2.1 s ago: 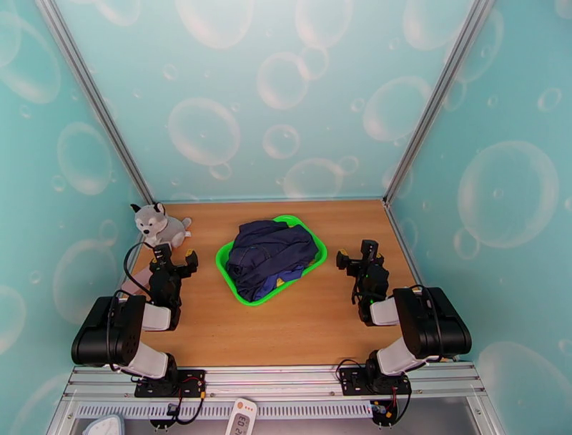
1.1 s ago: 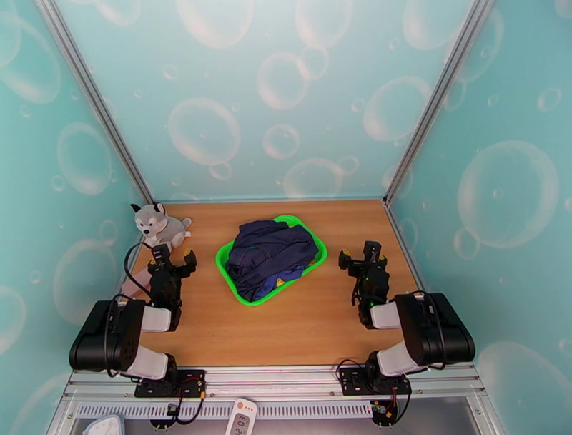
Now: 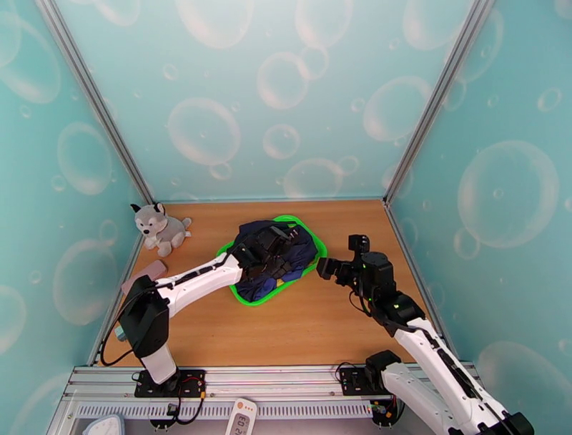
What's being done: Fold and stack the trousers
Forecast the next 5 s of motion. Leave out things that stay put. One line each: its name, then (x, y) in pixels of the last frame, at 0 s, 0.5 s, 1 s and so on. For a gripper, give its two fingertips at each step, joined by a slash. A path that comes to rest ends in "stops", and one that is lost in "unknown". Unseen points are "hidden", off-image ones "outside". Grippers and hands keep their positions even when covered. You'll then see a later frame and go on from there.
dark navy trousers: (269, 253) (266, 250) (243, 194) (159, 177) (148, 203) (150, 228) (186, 246) (205, 257) (217, 261) (235, 272) (262, 293)
green plastic laundry basket: (272, 260) (272, 260) (272, 260) (272, 260) (272, 260) (272, 256) (330, 241) (350, 225) (358, 217) stops
left gripper: (286, 245)/(288, 270) (273, 253)/(276, 257) (223, 175)/(226, 178) (126, 119)/(131, 120) (99, 152)/(104, 152) (116, 169)/(121, 169) (172, 192)/(177, 193) (200, 207)/(204, 208) (221, 205)/(224, 207) (229, 213)/(232, 219) (228, 238)/(234, 248)
right gripper: (318, 266)/(350, 269) (318, 268)/(350, 271) (294, 276)/(320, 264) (249, 289)/(269, 275) (223, 290)/(238, 278) (228, 287)/(233, 282) (281, 255)/(284, 252) (300, 230)/(303, 227) (304, 218)/(314, 214) (303, 231)/(318, 223) (304, 257)/(319, 244)

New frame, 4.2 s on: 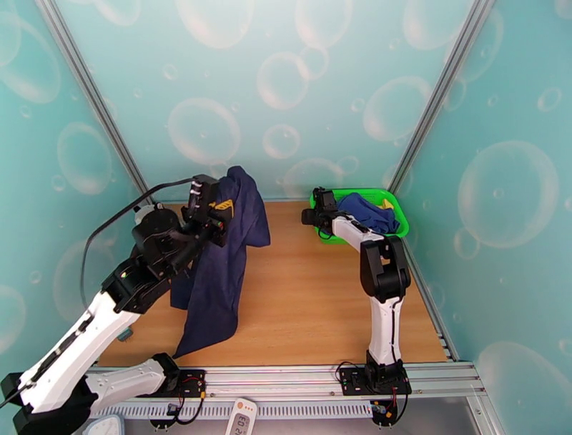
dark navy trousers: (220, 261) (248, 282) (275, 303) (295, 317) (292, 314) (288, 311) (287, 309) (280, 305) (278, 306) (283, 292) (289, 275)
left gripper: (229, 200)/(231, 203) (228, 225)/(233, 232) (228, 249)/(235, 261) (225, 267)/(231, 284) (217, 269)/(219, 280) (205, 256)/(207, 259) (207, 226)/(209, 229) (187, 209)/(190, 211) (192, 220)/(195, 222) (202, 223)/(205, 226) (211, 224)/(214, 227)
right gripper: (303, 217)/(317, 211) (304, 243)/(319, 233) (304, 270)/(320, 254) (304, 288)/(318, 269) (304, 285)/(316, 267) (322, 270)/(339, 255) (329, 251)/(353, 242) (314, 266)/(333, 258) (298, 275)/(304, 271) (309, 262)/(312, 259) (324, 246)/(327, 244)

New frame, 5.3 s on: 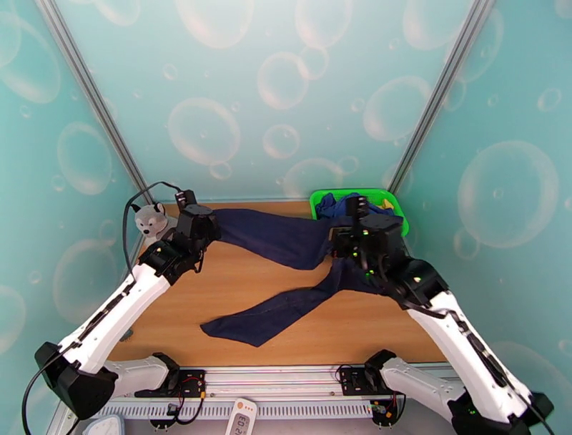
dark navy trousers: (292, 266) (284, 273) (276, 281) (271, 286) (271, 287) (277, 286) (295, 284) (313, 281) (311, 281) (311, 281) (304, 276)
left gripper: (216, 225)/(219, 228) (208, 234)/(210, 238) (199, 244)/(201, 248) (193, 251)/(195, 255) (192, 252)/(194, 255) (197, 248)/(199, 252) (213, 235)/(215, 240) (230, 222)/(232, 227) (223, 267)/(235, 283) (222, 299)/(228, 305) (197, 276)/(200, 279)
right gripper: (332, 238)/(334, 235) (327, 246)/(337, 241) (323, 255)/(340, 248) (321, 262)/(340, 254) (324, 268)/(333, 263) (336, 269)/(339, 265) (367, 262)/(370, 258) (399, 254)/(401, 252) (402, 256)/(405, 253) stops

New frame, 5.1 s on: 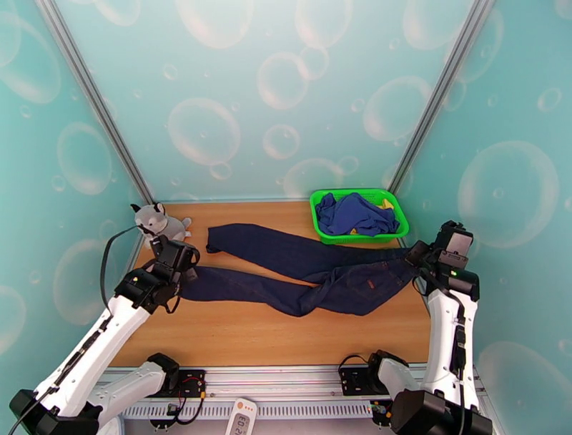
dark navy trousers: (302, 275) (301, 277) (300, 278) (299, 280) (299, 280) (299, 279) (302, 272) (307, 255) (306, 256) (303, 261) (299, 267)
left gripper: (190, 269)/(193, 272) (185, 263)/(192, 269) (180, 257)/(191, 266) (175, 251)/(189, 262) (176, 286)/(185, 296) (179, 286)/(183, 289) (171, 275)/(175, 278) (155, 261)/(158, 263) (154, 262)/(157, 265) (157, 267)/(160, 270) (160, 272)/(163, 275)
right gripper: (406, 257)/(408, 254) (406, 260)/(408, 257) (406, 262)/(408, 260) (406, 265)/(408, 262) (403, 265)/(405, 262) (401, 262)/(403, 260) (402, 249)/(404, 246) (403, 221)/(406, 219) (400, 225)/(402, 223) (395, 238)/(398, 235) (391, 250)/(393, 247)

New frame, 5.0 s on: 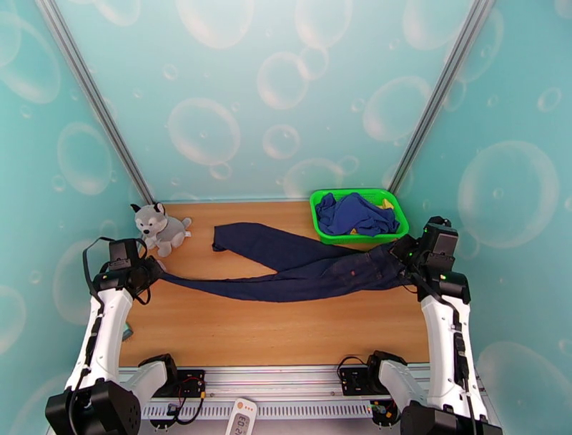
dark navy trousers: (299, 267) (302, 269) (307, 270) (307, 270) (307, 270) (308, 267) (312, 260) (317, 253) (313, 258) (304, 272) (295, 286)
left gripper: (160, 272)/(163, 275) (160, 274)/(163, 277) (164, 273)/(166, 276) (168, 272)/(171, 275) (169, 273)/(172, 276) (166, 267)/(169, 269) (158, 251)/(161, 253) (151, 235)/(153, 237) (147, 244)/(151, 248) (146, 270)/(153, 276) (146, 296)/(155, 304)
right gripper: (391, 250)/(393, 247) (377, 258)/(395, 263) (401, 247)/(426, 260) (398, 281)/(420, 291) (395, 291)/(408, 297) (402, 282)/(405, 284) (413, 256)/(416, 259) (425, 231)/(428, 234) (427, 235)/(433, 240) (423, 257)/(434, 268) (418, 280)/(435, 296)

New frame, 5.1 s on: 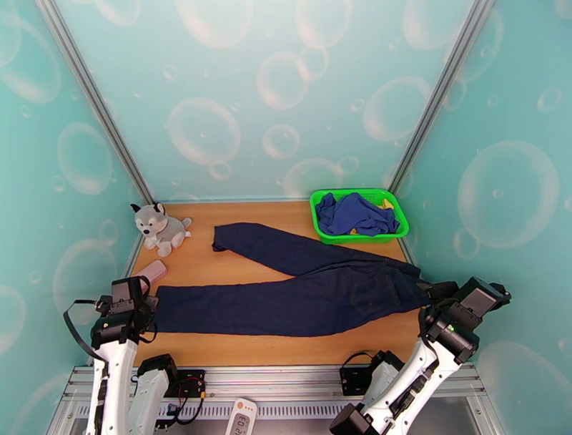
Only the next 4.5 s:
left gripper: (146, 301)/(156, 310) (182, 264)/(192, 274) (211, 234)/(221, 243) (214, 228)/(222, 233) (226, 232)/(229, 236) (243, 244)/(247, 251) (227, 262)/(238, 274) (218, 252)/(229, 261) (222, 255)/(230, 261) (223, 260)/(227, 262)
right gripper: (417, 285)/(435, 302) (357, 268)/(380, 275) (306, 256)/(332, 256) (296, 262)/(319, 262) (300, 260)/(324, 260) (308, 259)/(332, 260) (303, 261)/(327, 261) stops

